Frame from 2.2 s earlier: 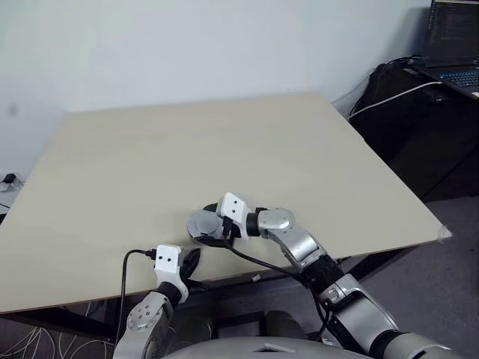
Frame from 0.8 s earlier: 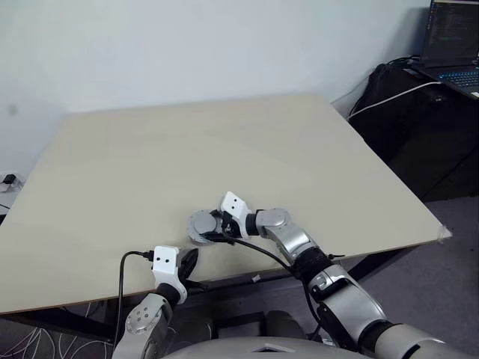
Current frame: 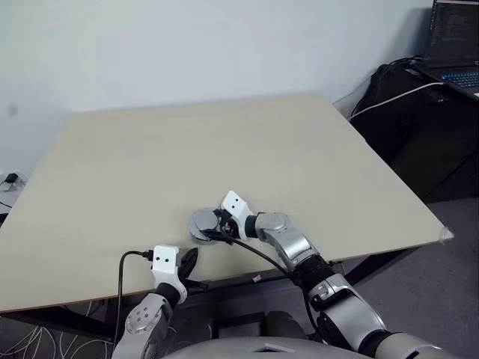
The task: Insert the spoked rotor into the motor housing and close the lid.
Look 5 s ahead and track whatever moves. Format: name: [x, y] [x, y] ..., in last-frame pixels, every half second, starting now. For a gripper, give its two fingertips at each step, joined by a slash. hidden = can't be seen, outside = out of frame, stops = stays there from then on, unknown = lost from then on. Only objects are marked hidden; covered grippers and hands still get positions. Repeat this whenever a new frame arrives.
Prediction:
left gripper: [182, 251]/[198, 248] [182, 251]/[198, 247] [182, 251]/[198, 246] [183, 245]/[196, 241] [183, 231]/[190, 228] [183, 217]/[185, 215] [192, 224]/[194, 222] [194, 223]/[196, 221] [194, 222]/[196, 220] [196, 223]/[198, 221] [198, 224]/[200, 221]
right gripper: [200, 231]/[213, 211] [200, 232]/[212, 212] [200, 233]/[211, 212] [200, 233]/[211, 212] [200, 233]/[211, 212] [200, 233]/[210, 212] [200, 233]/[211, 212] [201, 233]/[211, 212] [200, 233]/[212, 211] [205, 234]/[219, 211] [213, 223]/[228, 205]

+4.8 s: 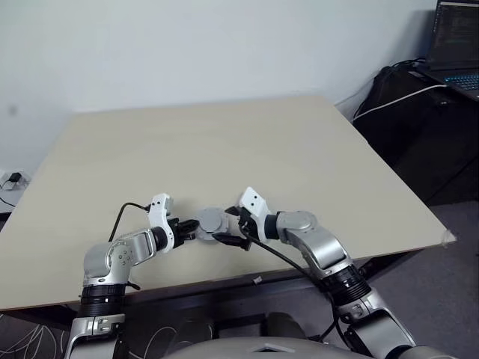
left gripper: [198, 224]/[200, 221] [198, 224]/[200, 221] [198, 224]/[200, 221] [197, 224]/[199, 222] [195, 225]/[198, 222] [195, 226]/[197, 224] [195, 226]/[197, 224] [196, 226]/[198, 223] [192, 224]/[194, 222] [193, 219]/[195, 215] [193, 213]/[196, 209]
right gripper: [211, 235]/[225, 211] [216, 224]/[226, 214] [219, 223]/[222, 225] [212, 219]/[220, 225] [207, 221]/[222, 230] [206, 224]/[221, 234] [207, 222]/[222, 236] [209, 221]/[222, 233] [213, 224]/[217, 227] stops

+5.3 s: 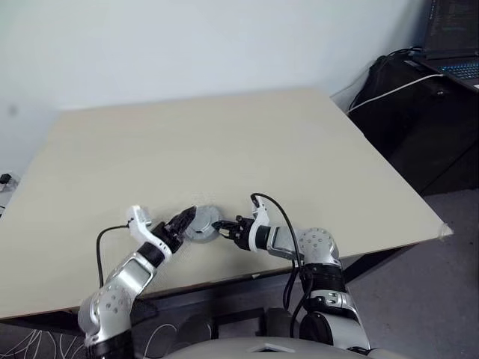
round gray lid: [202, 221] [203, 215] [194, 213] [190, 224] [188, 226] [186, 226] [184, 225] [158, 201] [150, 196] stops
gray motor housing: [203, 225] [204, 219] [196, 217] [191, 227] [188, 229] [186, 228] [185, 228] [159, 204] [151, 199] stops
left gripper: [194, 210]/[196, 206] [185, 231]/[187, 227] [187, 231]/[187, 226] [184, 227]/[184, 221] [185, 227]/[185, 221] [183, 228]/[183, 222] [181, 228]/[181, 222] [156, 204]/[155, 198] [148, 197]/[147, 192] [151, 206]/[157, 198] [153, 225]/[168, 214]
right gripper: [211, 224]/[215, 227] [212, 219]/[215, 222] [206, 216]/[209, 220] [201, 225]/[205, 228] [200, 226]/[204, 229] [200, 217]/[204, 220] [203, 206]/[206, 209] [223, 221]/[240, 206] [233, 228]/[256, 206] [237, 229]/[260, 208] [239, 230]/[262, 211]

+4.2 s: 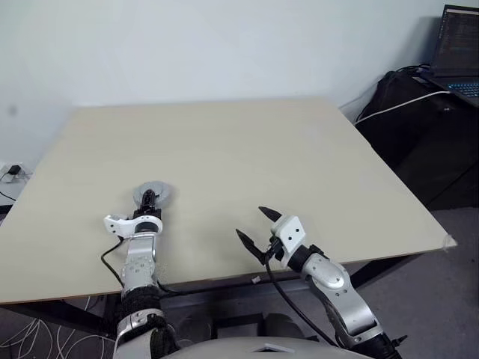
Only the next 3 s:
left gripper: [150, 194]/[150, 189] [152, 213]/[161, 204] [154, 232]/[173, 220] [153, 242]/[182, 229] [146, 222]/[180, 221] stops
right gripper: [236, 229]/[258, 206] [238, 229]/[261, 209] [240, 230]/[263, 212] [247, 229]/[271, 214] [267, 221]/[297, 213] stops

